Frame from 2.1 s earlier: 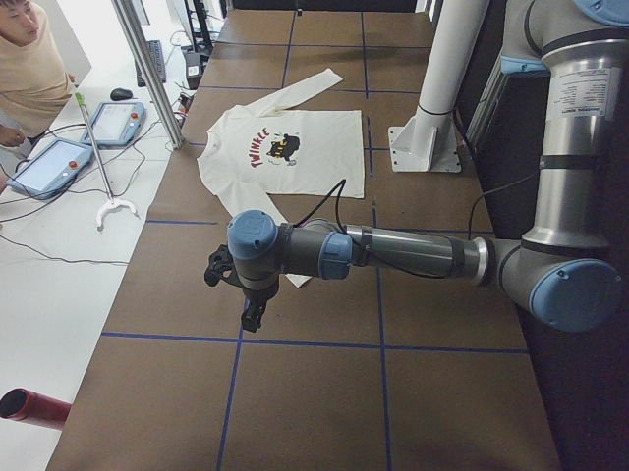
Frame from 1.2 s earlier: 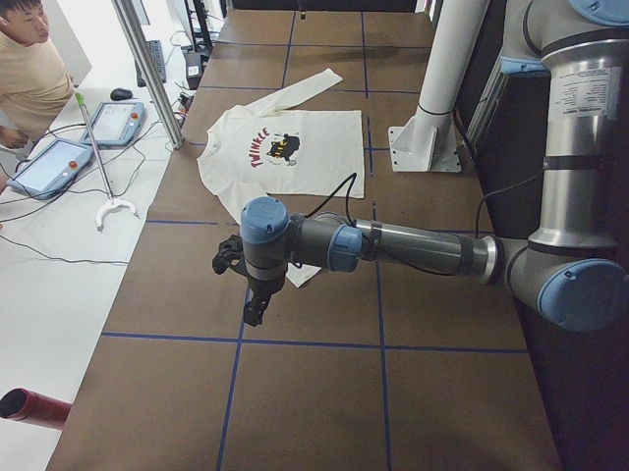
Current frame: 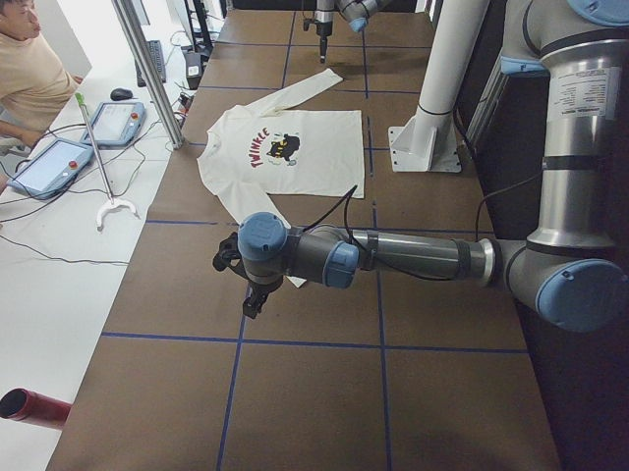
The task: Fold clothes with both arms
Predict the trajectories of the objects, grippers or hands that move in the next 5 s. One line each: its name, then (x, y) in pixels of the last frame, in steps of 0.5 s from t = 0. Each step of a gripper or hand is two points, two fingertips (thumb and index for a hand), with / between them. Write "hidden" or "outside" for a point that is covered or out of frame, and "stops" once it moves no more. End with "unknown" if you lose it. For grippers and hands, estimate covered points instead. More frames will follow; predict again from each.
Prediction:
hand on the left: (41, 134)/(33, 146) (42, 134)/(34, 146) (43, 134)/(35, 145) (44, 134)/(36, 145) (46, 134)/(37, 144) (45, 134)/(38, 143) (43, 135)/(36, 144) (41, 136)/(33, 146) (45, 120)/(42, 124) (57, 87)/(61, 83) (50, 76)/(50, 69)
hand on the right: (78, 83)/(83, 80) (78, 84)/(83, 81) (78, 85)/(84, 81) (78, 85)/(85, 81) (79, 85)/(85, 81) (78, 86)/(84, 82) (75, 87)/(83, 84) (73, 88)/(82, 85) (70, 88)/(76, 84) (65, 87)/(65, 79) (50, 74)/(47, 67)
robot's left gripper: (257, 310)/(276, 280) (258, 308)/(277, 277) (259, 307)/(276, 276) (257, 304)/(275, 273) (251, 299)/(271, 269) (251, 298)/(271, 268) (254, 293)/(273, 264) (272, 278)/(283, 250) (284, 290)/(291, 264) (292, 292)/(297, 272) (293, 293)/(297, 276)
robot's right gripper: (324, 71)/(325, 65) (326, 72)/(328, 68) (330, 70)/(330, 70) (315, 76)/(315, 76) (272, 78)/(272, 78) (258, 128)/(259, 128) (270, 163)/(271, 161) (265, 149)/(272, 144) (274, 111)/(282, 108) (283, 91)/(291, 89) (284, 91)/(292, 89)

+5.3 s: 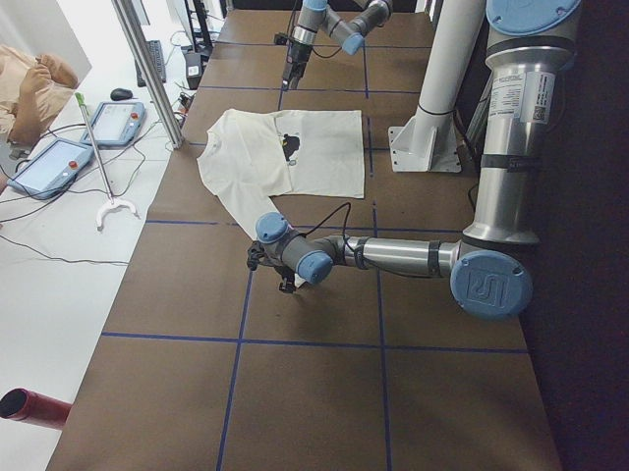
hand on the left: (45, 72)/(41, 64) (42, 74)/(39, 66) (38, 77)/(36, 68) (36, 79)/(34, 70) (36, 79)/(34, 70) (37, 79)/(36, 70) (38, 79)/(38, 71) (38, 79)/(38, 71) (35, 77)/(35, 68) stops
robot's left gripper: (294, 290)/(297, 274) (296, 284)/(298, 277) (298, 278)/(298, 278) (294, 292)/(298, 280) (295, 293)/(298, 278) (297, 291)/(300, 279) (301, 270)/(302, 270) (295, 194)/(295, 193) (291, 108)/(291, 108) (286, 105)/(286, 104) (284, 119)/(283, 103)
robot's right gripper: (284, 92)/(292, 89) (284, 92)/(293, 90) (284, 92)/(292, 90) (284, 91)/(292, 89) (283, 91)/(292, 89) (284, 91)/(292, 89) (284, 91)/(292, 89) (279, 70)/(287, 68) (281, 44)/(287, 41) (282, 42)/(288, 39) (294, 65)/(301, 61)

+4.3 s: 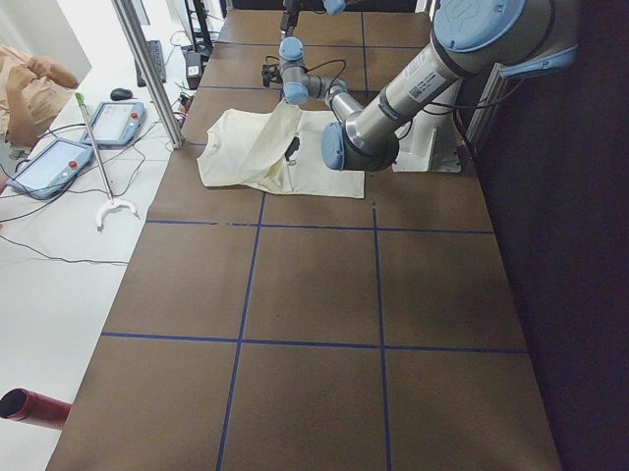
robot's left gripper: (288, 99)/(288, 99) (283, 111)/(283, 102) (287, 134)/(286, 116) (294, 145)/(294, 126) (295, 145)/(295, 125) (296, 144)/(295, 123) (296, 144)/(296, 123) (318, 157)/(312, 138) (345, 178)/(338, 163) (353, 192)/(346, 178) (358, 196)/(353, 185)
robot's right gripper: (282, 41)/(288, 39) (286, 52)/(292, 49) (313, 88)/(320, 83) (348, 116)/(355, 111) (357, 118)/(363, 112) (357, 114)/(362, 108) (360, 113)/(360, 113) (360, 110)/(360, 110) stops

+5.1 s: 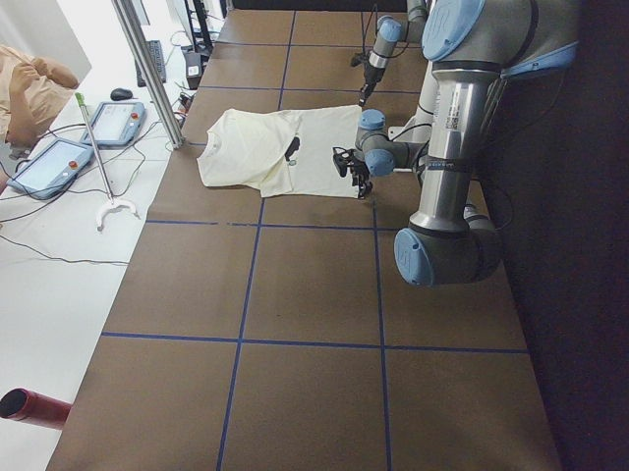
cream long-sleeve shirt: (282, 151) (282, 151) (282, 151) (282, 151) (282, 151) (283, 151) (289, 150) (296, 151) (284, 153) (275, 154) (269, 154)
robot's left gripper: (360, 197)/(355, 186) (364, 198)/(359, 189) (364, 199)/(360, 190) (365, 200)/(361, 191) (364, 199)/(361, 193) (363, 193)/(363, 193) (381, 171)/(381, 171) (381, 160)/(381, 160) (319, 158)/(319, 157) (265, 180)/(265, 180) (247, 188)/(247, 188)
robot's right gripper: (360, 107)/(360, 107) (360, 106)/(360, 106) (360, 106)/(360, 106) (359, 106)/(359, 106) (359, 106)/(359, 106) (359, 105)/(359, 105) (367, 97)/(367, 97) (365, 94)/(365, 94) (316, 98)/(316, 98) (270, 99)/(270, 99) (248, 105)/(248, 105)

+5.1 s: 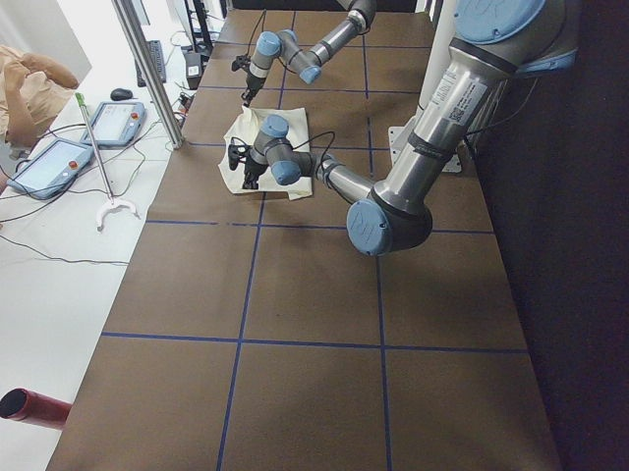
cream long-sleeve shirt: (267, 154) (267, 155) (267, 155) (267, 155) (273, 152) (288, 146) (303, 140) (320, 135) (340, 132) (351, 131) (350, 131)
robot's left gripper: (245, 188)/(245, 188) (242, 183)/(242, 177) (242, 171)/(242, 160) (239, 166)/(240, 155) (239, 168)/(239, 157) (239, 170)/(239, 159) (240, 163)/(240, 154) (261, 138)/(262, 128) (280, 138)/(278, 122) (306, 158)/(299, 140) (331, 170)/(323, 156)
robot's right gripper: (246, 106)/(246, 106) (252, 106)/(253, 105) (288, 101)/(292, 98) (296, 107)/(302, 104) (300, 112)/(306, 109) (304, 110)/(304, 110) (333, 99)/(333, 99) (386, 98)/(387, 98) (400, 97)/(401, 95) (337, 83)/(348, 80) (305, 87)/(317, 85)

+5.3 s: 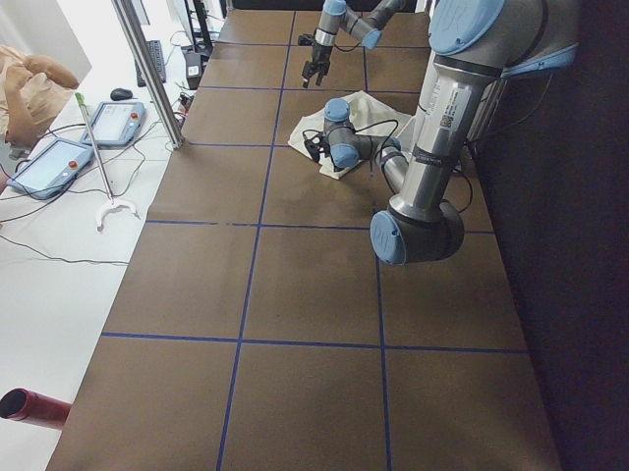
cream long-sleeve shirt: (350, 132) (348, 132) (339, 137) (330, 142) (316, 146) (299, 149) stops
robot's left gripper: (336, 171)/(328, 158) (342, 177)/(334, 166) (340, 178)/(338, 175) (318, 178)/(318, 176) (256, 169)/(255, 168) (246, 157)/(244, 149) (265, 159)/(261, 146) (267, 161)/(264, 148) (267, 161)/(263, 148) (267, 161)/(263, 148) (275, 147)/(271, 134)
robot's right gripper: (305, 88)/(317, 86) (306, 90)/(317, 87) (305, 90)/(316, 88) (306, 93)/(316, 91) (310, 100)/(320, 98) (317, 106)/(327, 103) (340, 122)/(347, 116) (348, 127)/(353, 122) (349, 127)/(353, 123) (352, 126)/(352, 126) (357, 122)/(357, 121)

